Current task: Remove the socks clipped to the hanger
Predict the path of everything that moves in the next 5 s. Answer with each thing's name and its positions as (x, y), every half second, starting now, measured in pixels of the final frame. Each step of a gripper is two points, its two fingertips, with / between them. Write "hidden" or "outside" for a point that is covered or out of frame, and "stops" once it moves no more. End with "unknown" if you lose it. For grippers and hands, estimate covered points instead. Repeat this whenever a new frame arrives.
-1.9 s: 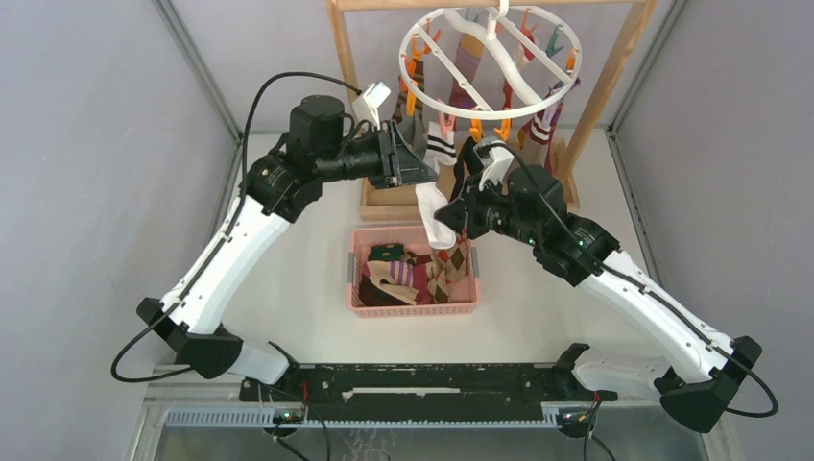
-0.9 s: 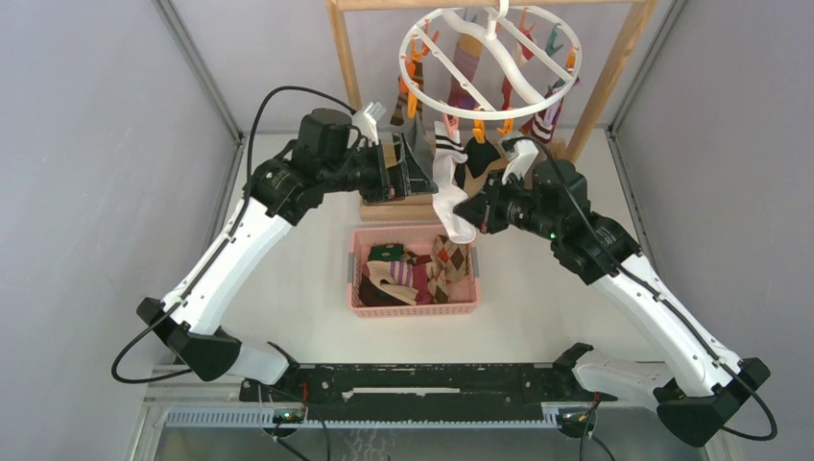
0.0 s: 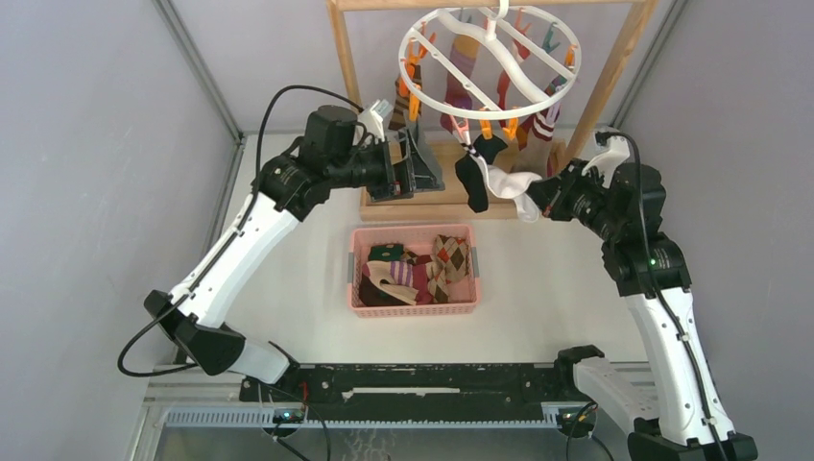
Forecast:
white sock with black stripes: (506, 182) (536, 168) (514, 179) (488, 188) (475, 190) (470, 191) (470, 192) (469, 194) stops
tan sock with maroon striped cuff: (533, 158) (541, 153) (547, 145) (548, 145) (544, 150) stops
robot's left gripper: (415, 193)/(442, 186) (409, 203)/(437, 199) (404, 201)/(434, 197) (424, 148)/(456, 139) (428, 160)/(463, 162) (426, 151)/(462, 165) (457, 151)/(475, 161) (445, 132)/(478, 146) (446, 130)/(479, 145) (460, 125)/(481, 135) (467, 126)/(481, 132)
robot's right gripper: (529, 186)/(529, 186) (566, 173)/(566, 173) (536, 182)/(536, 182) (499, 199)/(499, 199) (482, 203)/(482, 203) (482, 206)/(482, 206) (481, 207)/(481, 207) (480, 210)/(480, 210) (478, 216)/(478, 216) (476, 220)/(476, 220) (474, 222)/(474, 222)

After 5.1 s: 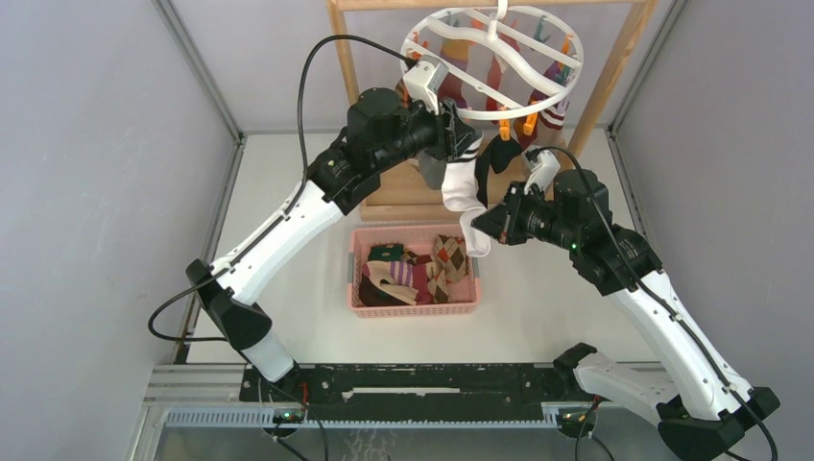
white sock with black stripes: (466, 197) (467, 195) (466, 195) (462, 198) (458, 199) (455, 201) (454, 201) (455, 200) (457, 200) (461, 240) (461, 248)
robot's left gripper: (468, 125)/(480, 131) (471, 126)/(480, 130) (468, 126)/(475, 129) (463, 127)/(477, 133) (456, 125)/(479, 134) (450, 125)/(469, 131) (450, 124)/(472, 131) (451, 123)/(470, 130) (455, 124)/(468, 128) (461, 123)/(461, 123) (459, 125)/(461, 126)
robot's right gripper: (474, 222)/(474, 222) (474, 223)/(474, 223) (472, 223)/(472, 223) (470, 225)/(470, 225) (469, 227)/(469, 227) (467, 229)/(467, 229) (467, 229)/(467, 229) (465, 230)/(465, 230) (465, 231)/(465, 231) stops

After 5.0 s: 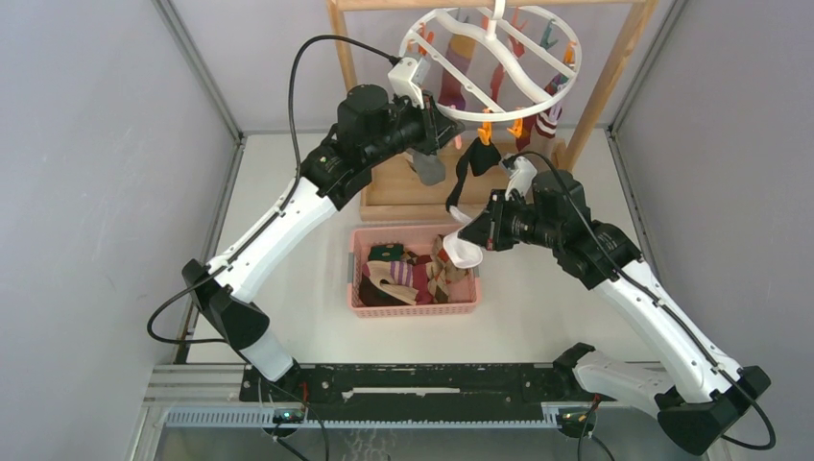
white sock with black stripes: (462, 246) (451, 262) (438, 262) (428, 269) (427, 278) (428, 280) (426, 278) (424, 274) stops
tan sock with maroon striped cuff: (537, 158) (528, 163) (512, 171) (500, 176) (501, 179) (505, 180) (508, 179) (510, 177) (513, 176) stops
robot's left gripper: (460, 124)/(461, 125) (444, 128)/(469, 137) (423, 138)/(456, 149) (396, 158)/(430, 169) (367, 181)/(403, 188) (352, 183)/(389, 187) (359, 189)/(394, 193) (365, 190)/(399, 195) (373, 194)/(406, 199) (369, 195)/(402, 198) (355, 212)/(389, 215)
robot's right gripper: (461, 234)/(461, 234) (446, 237)/(446, 237) (433, 245)/(433, 245) (423, 265)/(423, 265) (423, 283)/(423, 283) (417, 289)/(428, 286) (408, 279)/(434, 268) (416, 256)/(444, 242) (467, 225)/(497, 220) (515, 236)/(547, 239) (532, 259)/(565, 267)

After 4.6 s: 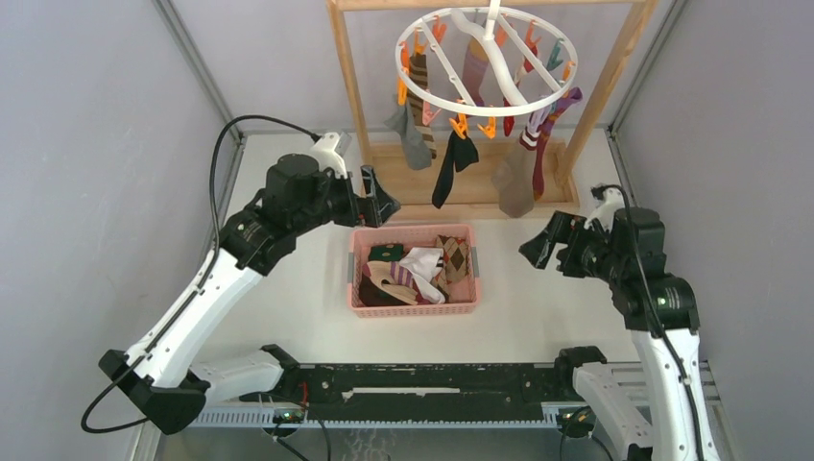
robot's left gripper: (365, 200)/(398, 204) (351, 215)/(385, 218) (342, 219)/(377, 220) (343, 219)/(378, 220) (346, 219)/(381, 219) (345, 219)/(380, 219) (346, 219)/(381, 219) (347, 213)/(382, 213) (347, 205)/(381, 205) stops
robot's right gripper: (524, 247)/(557, 253) (534, 261)/(568, 270) (535, 258)/(569, 269) (534, 255)/(567, 266) (531, 248)/(562, 258) (525, 237)/(555, 248) (524, 233)/(554, 244) (525, 197)/(552, 210) (526, 159)/(552, 170) (515, 160)/(541, 169) (505, 166)/(514, 169)

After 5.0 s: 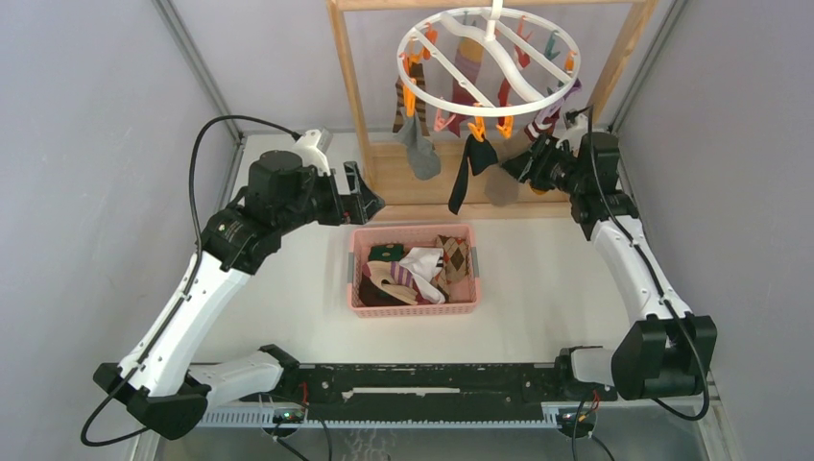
tan sock with maroon striped cuff: (514, 164) (508, 176) (503, 188) (494, 196) (475, 196) (466, 191) (460, 186) (460, 189) (465, 192) (469, 194) (471, 196)
robot's left gripper: (347, 201)/(382, 201) (348, 199)/(382, 200) (351, 181)/(384, 182) (371, 183)/(400, 187) (399, 193)/(422, 198) (418, 196)/(441, 203) (427, 212)/(447, 218) (443, 208)/(446, 209) (449, 215)/(449, 215) (457, 210)/(457, 210) (458, 211)/(458, 211)
robot's right gripper: (504, 164)/(516, 167) (512, 174)/(512, 174) (496, 192)/(496, 192) (481, 204)/(481, 204) (463, 201)/(463, 201) (454, 197)/(454, 197) (448, 194)/(448, 194) (447, 197)/(447, 197) (453, 200)/(456, 200) (488, 185)/(511, 190) (509, 140)/(535, 144)

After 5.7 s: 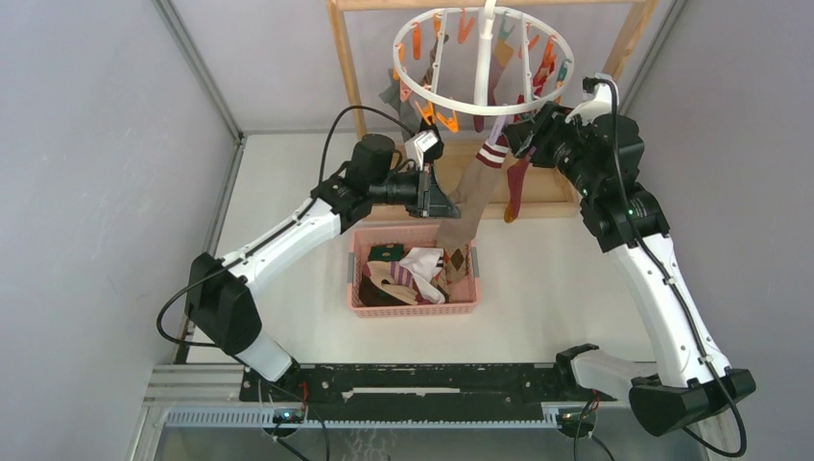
robot's right gripper: (507, 127)/(528, 130) (514, 137)/(529, 138) (496, 131)/(516, 132) (492, 126)/(512, 127) (491, 120)/(510, 120) (495, 117)/(505, 118) (496, 117)/(504, 117) (491, 116)/(511, 117) (494, 114)/(515, 116) (498, 112)/(523, 114) (502, 112)/(517, 114)

